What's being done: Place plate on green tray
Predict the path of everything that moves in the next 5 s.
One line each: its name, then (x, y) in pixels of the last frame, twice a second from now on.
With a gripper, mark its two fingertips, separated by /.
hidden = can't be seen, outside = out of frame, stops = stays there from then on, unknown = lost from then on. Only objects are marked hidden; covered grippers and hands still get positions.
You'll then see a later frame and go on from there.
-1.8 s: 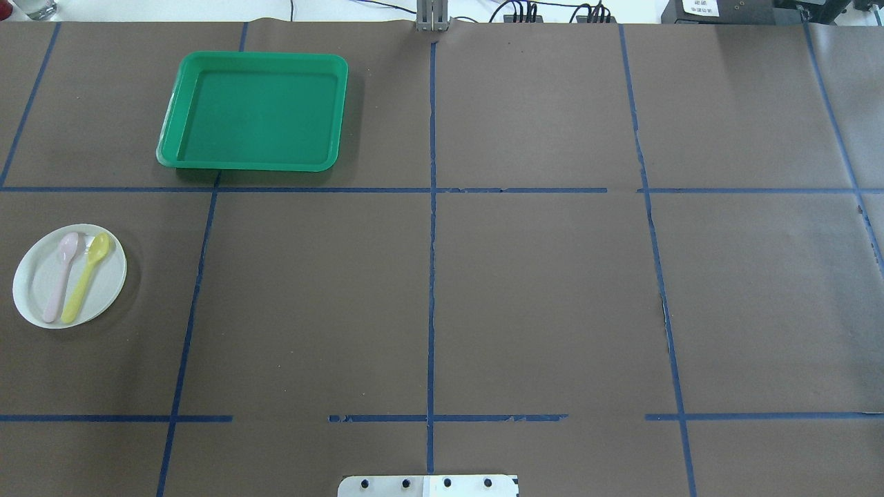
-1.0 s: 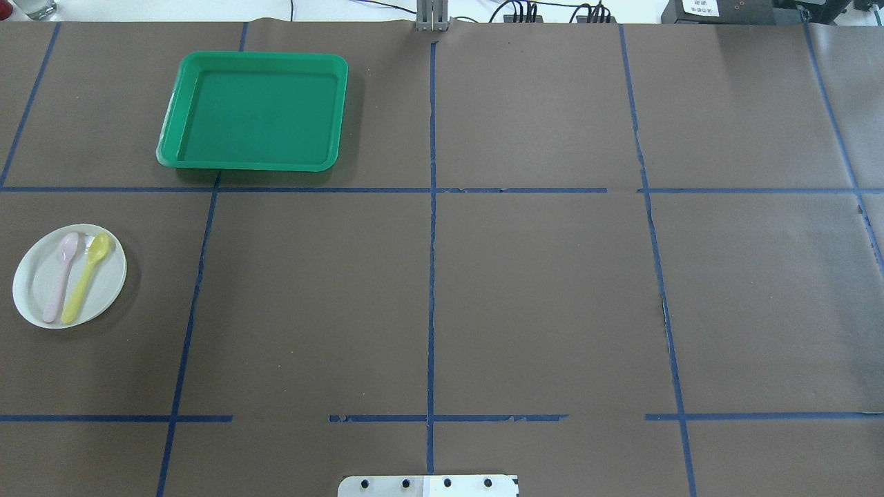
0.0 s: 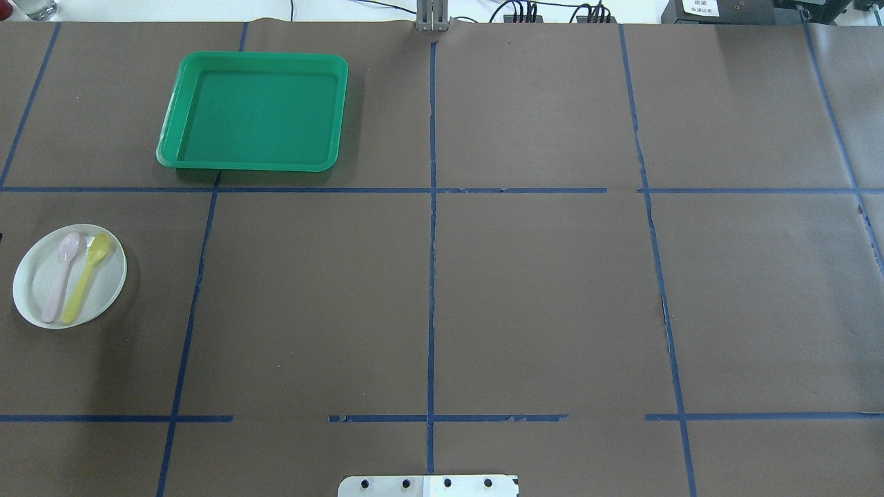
white plate: (69, 276) (69, 276) (69, 276) (69, 276) (69, 276) (71, 276) (72, 281) (66, 283) (55, 269) (102, 202) (156, 148)
pink spoon: (61, 275) (61, 275) (61, 275) (61, 275) (61, 275) (63, 275) (64, 279) (58, 279) (48, 267) (94, 204) (146, 150)
yellow spoon: (86, 276) (86, 276) (86, 276) (86, 276) (86, 276) (88, 276) (91, 281) (87, 284) (76, 270) (122, 201) (174, 144)
black gripper: outside (32, 256)/(23, 265) (44, 267)/(32, 271) (43, 269)/(32, 274) (44, 270)/(33, 275) (38, 272)/(32, 276) (33, 276)/(30, 279) (24, 275)/(21, 279) (11, 264)/(8, 268) (55, 208)/(52, 211) (110, 160)/(107, 162)

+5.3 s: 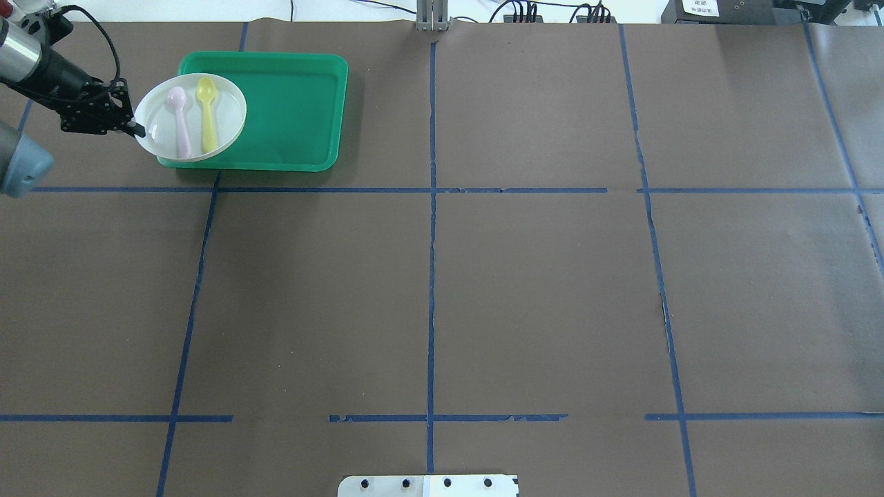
white plate: (191, 117) (231, 107) (250, 111) (256, 117) stops
pink spoon: (180, 119) (220, 110) (239, 115) (247, 120) stops
yellow spoon: (207, 112) (245, 101) (263, 104) (269, 110) stops
black gripper: (145, 131)/(142, 134) (192, 129)/(189, 131) (210, 132)/(207, 136) (214, 122)/(196, 140) (207, 103)/(171, 136) (176, 91)/(136, 122) (112, 92)/(66, 112) outside outside outside outside

